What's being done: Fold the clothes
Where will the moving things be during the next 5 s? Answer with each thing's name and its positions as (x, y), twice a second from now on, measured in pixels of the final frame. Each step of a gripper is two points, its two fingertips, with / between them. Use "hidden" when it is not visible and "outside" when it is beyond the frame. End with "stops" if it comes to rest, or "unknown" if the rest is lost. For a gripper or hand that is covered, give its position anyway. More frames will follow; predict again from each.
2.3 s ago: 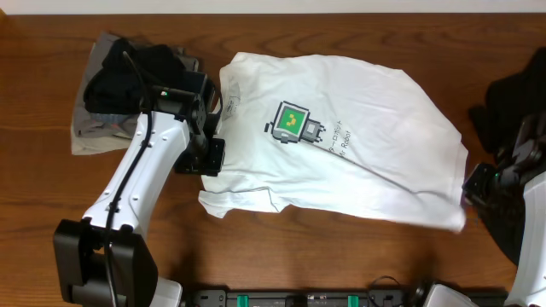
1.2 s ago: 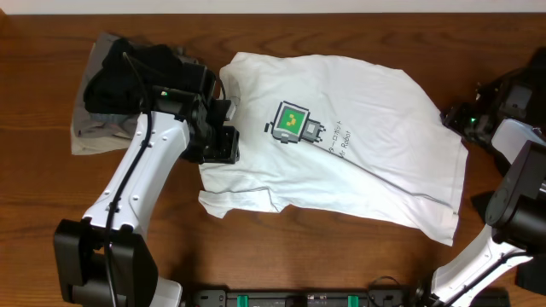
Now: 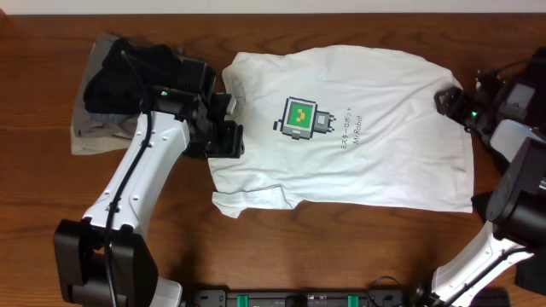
robot's left gripper: (219, 148)/(244, 150) (207, 153)/(233, 154) (201, 193)/(234, 189) (214, 209)/(234, 205) (222, 204)/(223, 204) (222, 194)/(222, 194) (222, 186)/(223, 185) (221, 180)/(222, 180) (213, 202)/(214, 202) (205, 195)/(225, 198) (215, 198)/(234, 197)
robot's right gripper: (438, 97)/(458, 108) (470, 90)/(489, 105) (461, 137)/(480, 158) (441, 154)/(463, 173) (432, 165)/(455, 181) (431, 189)/(456, 210) (450, 201)/(466, 219) (457, 211)/(457, 211) (473, 213)/(473, 213) (481, 208)/(481, 208) (479, 207)/(479, 207)

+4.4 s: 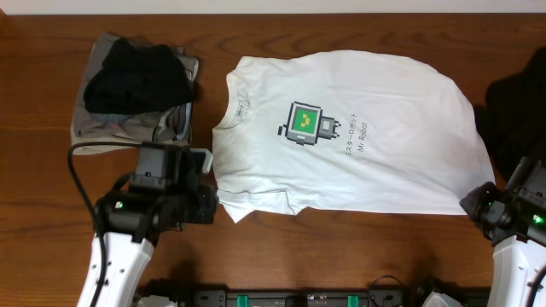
robot's left gripper: (208, 198)/(218, 200) (212, 197)/(235, 196) (216, 200)/(229, 199) (218, 198)/(234, 198) (228, 206)/(229, 206) (221, 209)/(222, 209) (217, 189)/(218, 189) (228, 146)/(228, 146) (234, 118)/(235, 118) (233, 103)/(234, 104) (235, 105)/(235, 105)
robot's right gripper: (481, 208)/(481, 208) (480, 207)/(480, 207) (480, 206)/(480, 206) (480, 205)/(480, 205) (480, 205)/(480, 205) (475, 213)/(475, 213) (488, 198)/(488, 198) (486, 173)/(486, 173) (479, 170)/(479, 170) (481, 165)/(481, 165) (484, 161)/(484, 161)

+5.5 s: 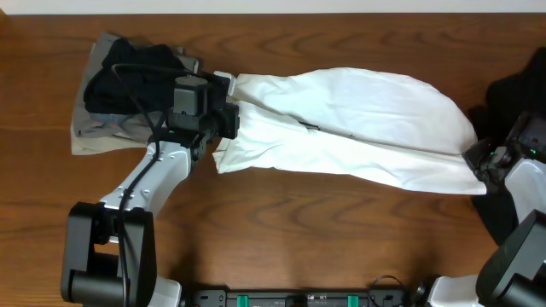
white T-shirt with robot print: (346, 127) (346, 127) (346, 127) (343, 128) (340, 130) stops
robot's left gripper: (235, 106)/(236, 107) (212, 122)/(236, 126) (204, 151)/(229, 152) (218, 155)/(219, 155) (201, 156)/(202, 156) stops
robot's right gripper: (475, 162)/(476, 163) (462, 148)/(474, 164) (451, 160)/(463, 176) (450, 164)/(463, 180) (462, 153)/(468, 160) (447, 164)/(447, 164) (444, 141)/(448, 147) (458, 136)/(471, 146) (449, 140)/(463, 149) (459, 146)/(459, 146) (454, 144)/(467, 154)

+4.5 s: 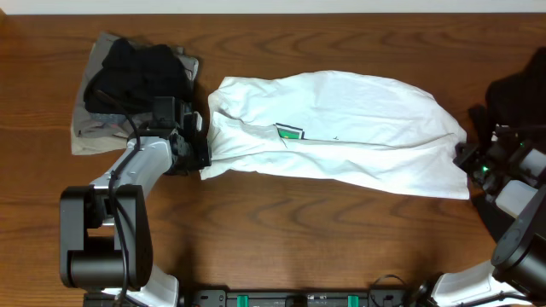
robot's left gripper: (201, 156)/(201, 156) (201, 156)/(202, 156) (201, 156)/(202, 156) (202, 154)/(203, 154) (203, 154)/(203, 154) (204, 154)/(204, 154) (194, 156)/(210, 154) (200, 126)/(219, 126) (208, 56)/(229, 57) (233, 72)/(251, 73) (245, 75)/(264, 77)
robot's right gripper: (459, 146)/(459, 146) (454, 144)/(467, 154) (449, 141)/(462, 147) (446, 144)/(449, 145) (458, 151)/(458, 151) (475, 150)/(475, 150) (470, 136)/(480, 144) (430, 127)/(439, 132) (433, 80)/(449, 87) (427, 71)/(450, 77) (424, 88)/(441, 92)

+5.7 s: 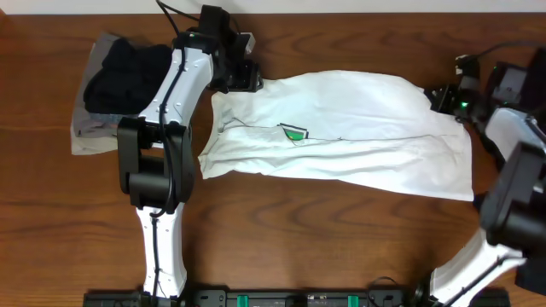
white T-shirt with robot print: (339, 131) (335, 135) (331, 138) (331, 138) (331, 138) (342, 133) (333, 137) stops
robot's left gripper: (245, 82)/(263, 84) (244, 85)/(262, 87) (243, 93)/(261, 94) (243, 93)/(261, 94) (242, 96)/(261, 97) (242, 96)/(261, 97) (242, 96)/(261, 97) (238, 99)/(261, 101) (243, 67)/(265, 76) (247, 70)/(268, 79) (254, 99)/(261, 102)
robot's right gripper: (426, 90)/(426, 90) (408, 131)/(408, 131) (421, 123)/(438, 129) (409, 129)/(424, 135) (424, 116)/(424, 116) (459, 90)/(459, 90) (453, 138)/(453, 138) (452, 152)/(461, 156) (451, 141)/(463, 147) (440, 142)/(450, 148) (430, 137)/(440, 144)

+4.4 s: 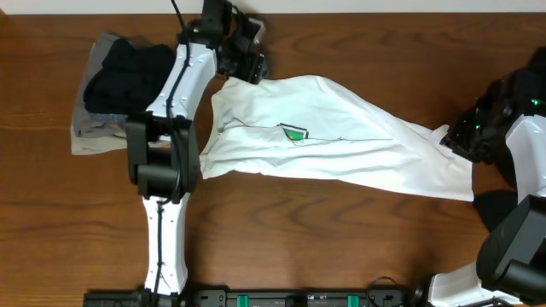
robot's left gripper: (247, 63)/(268, 73) (250, 93)/(264, 98) (256, 97)/(258, 98) (250, 119)/(251, 119) (243, 132)/(254, 136) (245, 145)/(252, 146) (266, 74)/(283, 81) (273, 89)/(290, 96) (276, 105)/(283, 108) (277, 92)/(278, 92) (284, 118)/(285, 118)
robot's right gripper: (442, 142)/(452, 149) (431, 138)/(441, 144) (430, 137)/(440, 143) (432, 135)/(442, 142) (435, 134)/(446, 141) (436, 132)/(448, 139) (440, 132)/(452, 139) stops

